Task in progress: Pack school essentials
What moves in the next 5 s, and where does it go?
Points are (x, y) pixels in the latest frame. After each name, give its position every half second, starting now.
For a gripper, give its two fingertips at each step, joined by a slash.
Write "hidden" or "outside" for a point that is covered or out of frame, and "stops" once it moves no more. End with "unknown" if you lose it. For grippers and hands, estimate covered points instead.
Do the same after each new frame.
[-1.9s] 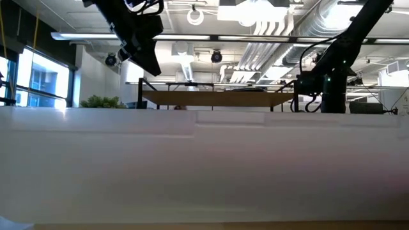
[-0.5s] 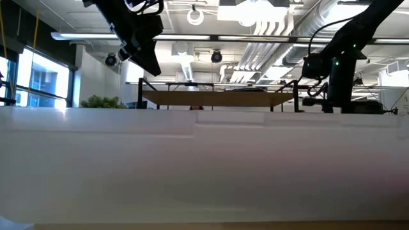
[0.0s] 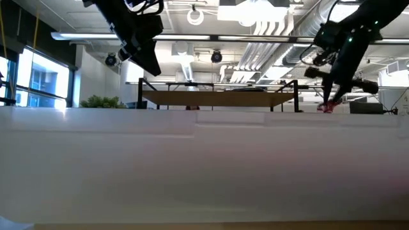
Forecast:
red-handled scissors: (327, 110) (317, 77) (303, 53) (287, 26) (273, 20) hidden hidden (309, 15) (259, 37) (208, 58) (203, 83)
robot's left gripper: (155, 72)/(158, 71) (155, 72)/(158, 71) (155, 72)/(158, 71) (157, 72)/(160, 70) (147, 76)/(150, 73) (138, 73)/(140, 70) (128, 74)/(130, 70) (123, 75)/(125, 71) stops
robot's right gripper: (326, 107)/(328, 107) (316, 72)/(317, 73) (306, 49)/(307, 51) (286, 20)/(286, 21) (264, 13)/(264, 15) outside outside outside (170, 25)/(171, 31) (163, 51)/(166, 58) (158, 31)/(174, 70)

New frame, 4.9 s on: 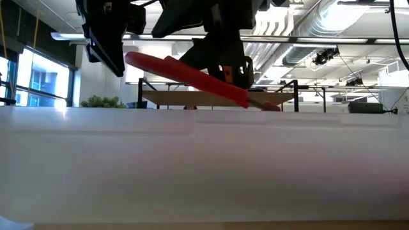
robot's left gripper: (124, 74)/(126, 71) (123, 75)/(125, 71) (116, 78)/(117, 74) (76, 87)/(78, 82) (30, 77)/(37, 68) outside outside outside outside outside (70, 11)/outside
robot's right gripper: (157, 37)/(172, 71) outside/(177, 36) outside/(179, 21) outside outside outside outside/(264, 8) outside/(262, 12) (258, 1)/(263, 13) outside/(264, 13) outside

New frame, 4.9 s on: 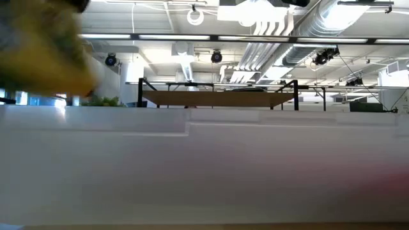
robot's left gripper: (28, 34)/(34, 18) outside outside outside outside outside outside outside outside outside outside

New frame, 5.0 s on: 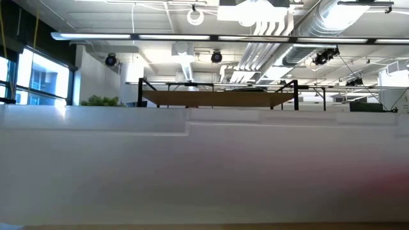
yellow and green crayon box: hidden hidden hidden hidden (313, 11) (316, 19) (312, 27) (314, 28) (328, 38) (316, 56) (337, 67)
robot's left gripper: outside outside outside outside outside (141, 22)/(144, 1) (120, 38)/(123, 19) (110, 49)/(114, 32) stops
robot's right gripper: outside outside outside outside outside (293, 6)/(285, 31) outside/(287, 14) outside/(273, 22) outside/(283, 1) outside/(287, 20) outside/(271, 36)

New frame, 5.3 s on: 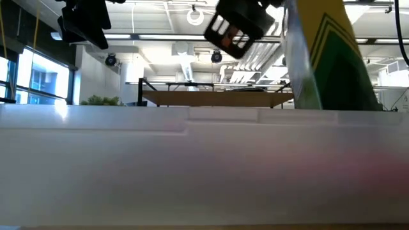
yellow and green crayon box: (332, 69) (342, 86) (374, 105) (378, 107) (378, 107) (378, 107) (378, 107) (378, 107) (376, 107) (370, 101) (357, 78)
robot's left gripper: (112, 48)/(115, 32) (111, 48)/(114, 31) (110, 33)/(108, 11) (172, 21)/outside (232, 46)/(234, 10) (262, 66)/(269, 32) (256, 85)/(264, 56) (249, 92)/(257, 65) (248, 93)/(255, 65) (248, 93)/(254, 65) (220, 101)/(221, 78)
robot's right gripper: outside/(262, 20) outside/(249, 14) (274, 2)/(265, 25) (323, 17)/(318, 28) (374, 42)/(373, 56) outside (399, 56)/(407, 83) (375, 67)/(390, 94) (372, 77)/(383, 95) (379, 84)/(380, 85) (355, 24)/(355, 24)

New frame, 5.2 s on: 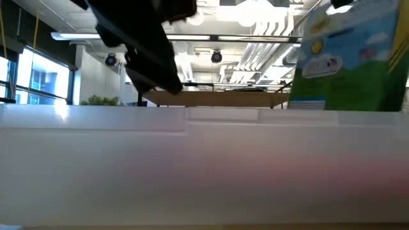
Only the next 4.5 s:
yellow and green crayon box: (350, 65) (331, 56) (329, 50) (350, 47) (367, 40) (377, 29) (386, 50) (389, 73) (385, 82) (366, 81)
translucent white plastic bin: (202, 167) (202, 167) (202, 167) (246, 166) (291, 166) (296, 165) (296, 165) stops
robot's left gripper: (193, 90)/(189, 67) (91, 109)/(61, 93) (97, 137)/(76, 125) (131, 150)/(123, 140) (192, 120)/(196, 105) (176, 97)/(175, 76) (145, 35)/(139, 13) (143, 10)/outside (141, 17)/outside (142, 18)/outside
robot's right gripper: (341, 9)/(341, 9) outside outside outside outside outside outside outside outside (349, 27)/(349, 27)

